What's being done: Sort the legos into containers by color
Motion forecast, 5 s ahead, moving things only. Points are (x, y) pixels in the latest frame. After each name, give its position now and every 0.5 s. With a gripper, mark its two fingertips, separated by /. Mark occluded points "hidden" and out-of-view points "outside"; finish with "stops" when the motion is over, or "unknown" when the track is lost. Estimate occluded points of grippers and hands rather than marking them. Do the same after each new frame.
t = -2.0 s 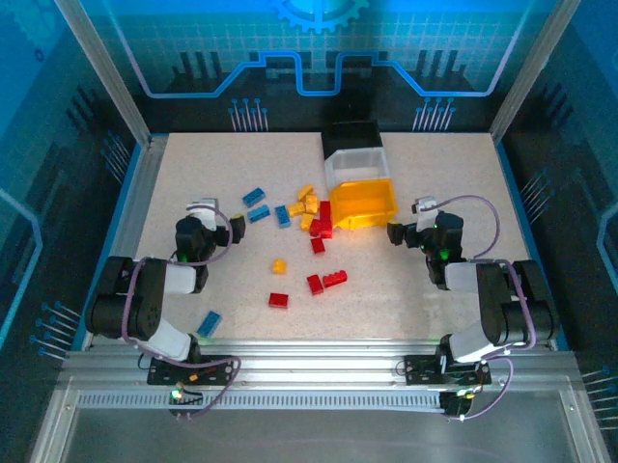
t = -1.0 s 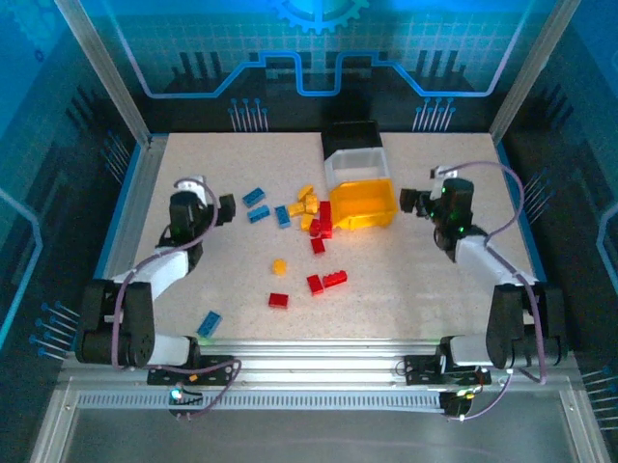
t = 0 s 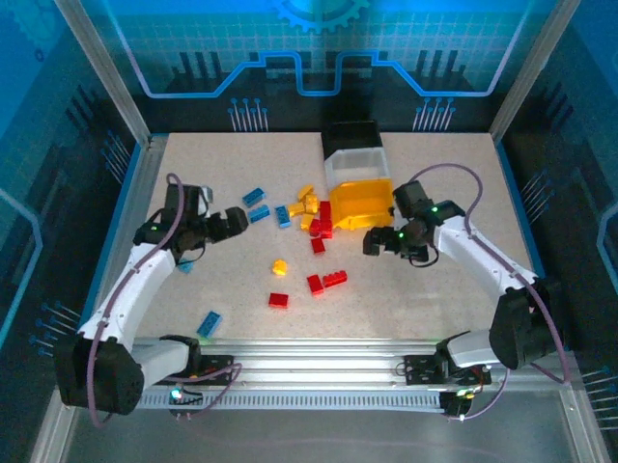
long red lego brick: (334, 279) (334, 279) (334, 279) (334, 279) (334, 279) (334, 280) (337, 282) (344, 282) (362, 267) (376, 227) (376, 195)
robot's left gripper: (211, 233)/(242, 221) (232, 262)/(263, 253) (229, 267)/(260, 259) (226, 271)/(257, 261) (224, 272)/(255, 262) (224, 273)/(254, 262) (224, 273)/(255, 262) (225, 272)/(256, 262) (230, 267)/(260, 257) (235, 261)/(265, 250) (234, 263)/(264, 252)
robot's right gripper: (370, 251)/(403, 256) (342, 286)/(374, 283) (323, 288)/(352, 287) (319, 278)/(346, 289) (325, 268)/(347, 282) (328, 275)/(347, 289) (333, 278)/(346, 287) (341, 279)/(348, 283) (359, 269)/(366, 273) (376, 214)/(383, 217) (369, 190)/(375, 191)

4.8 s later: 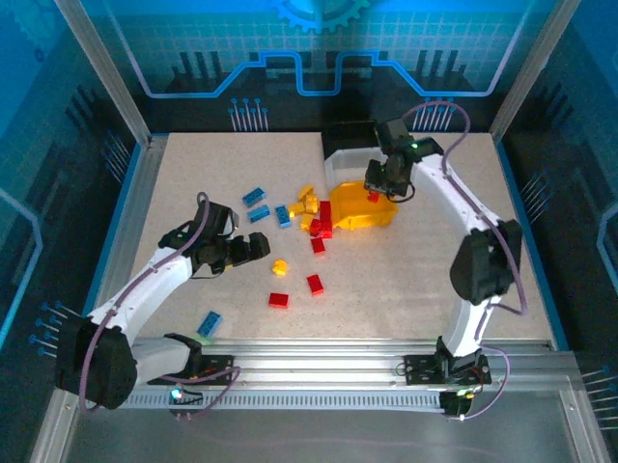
long red lego brick: (375, 192) (378, 201) (382, 206) (400, 219) (414, 231) (404, 231) (405, 231) hidden hidden hidden hidden
yellow bin: (362, 204) (362, 204) (365, 207) (386, 224) (407, 237) (403, 231) stops
translucent white bin: (356, 169) (356, 169) (358, 172) (372, 187) (386, 200) (382, 194) stops
black bin: (351, 139) (351, 139) (352, 142) (361, 156) (369, 167) (366, 162) stops
robot's left gripper: (235, 261)/(265, 250) (234, 264)/(264, 254) (236, 267)/(266, 256) (238, 265)/(268, 253) (244, 263)/(273, 251) (243, 262)/(272, 250) (240, 259)/(269, 246) (232, 271)/(260, 256) (229, 274)/(257, 259) stops
robot's right gripper: (371, 188)/(378, 190) (373, 198)/(380, 199) (374, 201)/(383, 202) (405, 230)/(413, 232) (409, 228)/(417, 231) (396, 222)/(415, 227) (331, 237)/(359, 233) (307, 282)/(332, 273) (310, 287)/(329, 281) (310, 285)/(323, 281) (313, 282)/(323, 279)

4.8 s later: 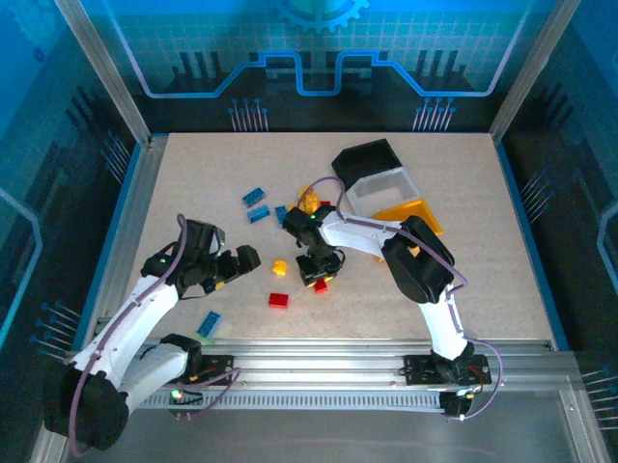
short red lego brick: (320, 284) (322, 271) (338, 238) (358, 239) (377, 239) (393, 239) (393, 239) (393, 239) (393, 239) (393, 239) hidden
robot's left gripper: (228, 278)/(256, 263) (230, 276)/(258, 260) (233, 280)/(260, 264) (216, 278)/(243, 258) (198, 286)/(228, 265) (199, 292)/(235, 281) (201, 309)/(237, 302) (200, 317)/(235, 313) (206, 319)/(233, 317) (209, 318)/(230, 317) (222, 287)/(249, 281)
robot's right gripper: (312, 283)/(323, 280) (316, 270)/(325, 268) (332, 236)/(342, 237) (381, 226)/(390, 229) (378, 227)/(395, 232) (363, 221)/(384, 224) (335, 229)/(354, 230) (339, 229)/(357, 232) (347, 229)/(365, 233) (348, 228)/(366, 232) (325, 242)/(344, 238)

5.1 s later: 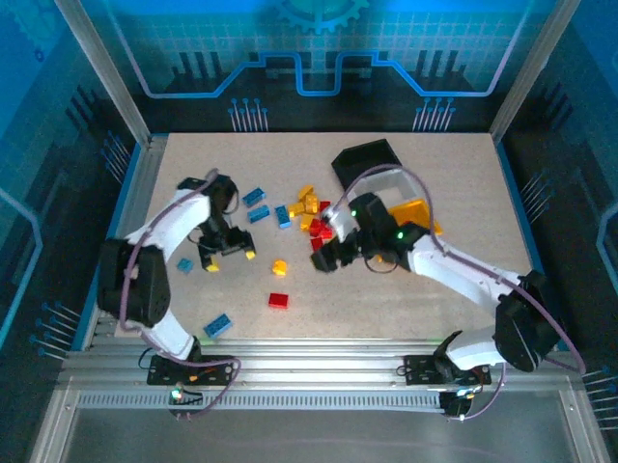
long blue lego brick: (217, 326) (217, 326) (217, 326) (214, 324) (235, 287) (283, 249) (335, 213) (378, 184) hidden hidden hidden
robot's left gripper: (220, 269)/(248, 259) (187, 250)/(217, 230) (176, 270)/(210, 248) (174, 274)/(209, 251) (167, 276)/(202, 254) (169, 271)/(200, 249) (174, 276)/(204, 254) (173, 281)/(202, 259) (173, 286)/(200, 268) (181, 280)/(198, 269) (188, 277)/(201, 267)
robot's right gripper: (313, 259)/(328, 246) (265, 328)/(255, 304) (237, 330)/(224, 308) (226, 329)/(218, 317) (238, 309)/(235, 301) (324, 189)/(329, 181) (372, 189)/(378, 184) (377, 195)/(389, 188) (361, 189)/(375, 178) (355, 198)/(366, 189) (339, 203)/(349, 194)

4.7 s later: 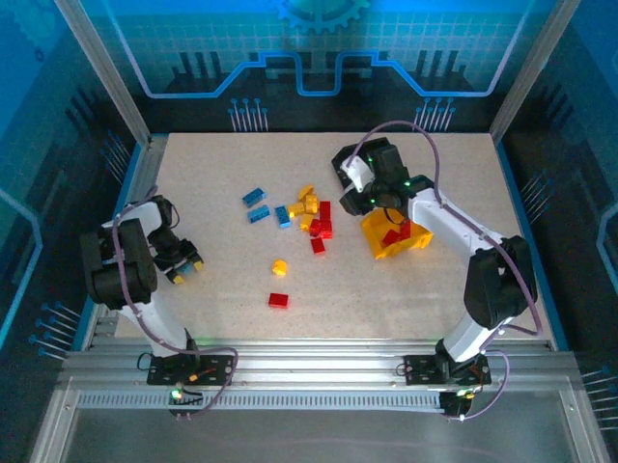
small blue lego brick: (185, 267) (185, 265) (185, 264) (184, 266) (232, 239) (314, 193) (369, 181) (382, 185) (385, 188) hidden hidden
robot's left gripper: (184, 279)/(197, 270) (182, 279)/(203, 265) (177, 273)/(194, 258) (179, 273)/(189, 263) (208, 249)/(216, 243) (304, 184)/(311, 178) (373, 181)/(379, 173) (367, 189)/(378, 176) (273, 201)/(293, 191) (254, 192)/(275, 188) (249, 191)/(270, 190)
robot's right gripper: (345, 201)/(355, 192) (337, 204)/(347, 195) (335, 204)/(345, 194) (334, 205)/(344, 195) (354, 209)/(368, 202) (379, 206)/(396, 203) (388, 213)/(407, 212) (386, 219)/(406, 219) (341, 227)/(360, 223) stops

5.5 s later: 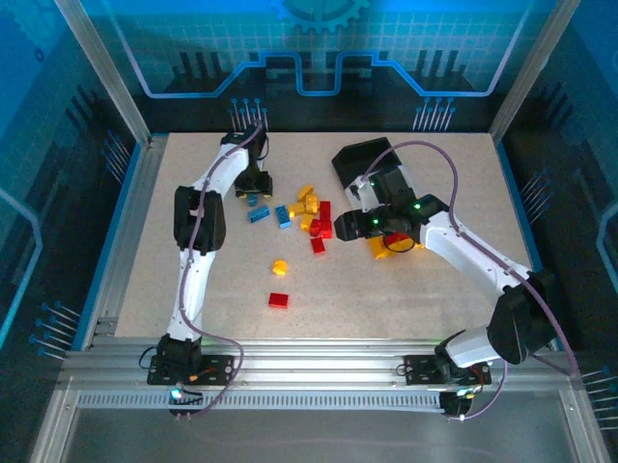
long blue lego brick: (252, 196) (253, 202) (323, 182) (370, 185) (370, 190) (369, 195) stops
robot's left gripper: (248, 198)/(265, 197) (251, 202)/(258, 201) (323, 181)/(328, 176) (366, 189)/(372, 179) (363, 192)/(374, 178) (265, 193)/(295, 185) (256, 204)/(279, 218) (257, 201)/(275, 217) (252, 211)/(268, 225) (246, 215)/(267, 233) (248, 219)/(259, 228)
robot's right gripper: (338, 229)/(358, 225) (343, 229)/(362, 225) (388, 215)/(407, 218) (391, 217)/(411, 221) (387, 218)/(407, 222) (363, 220)/(383, 222) (362, 222)/(382, 222) stops

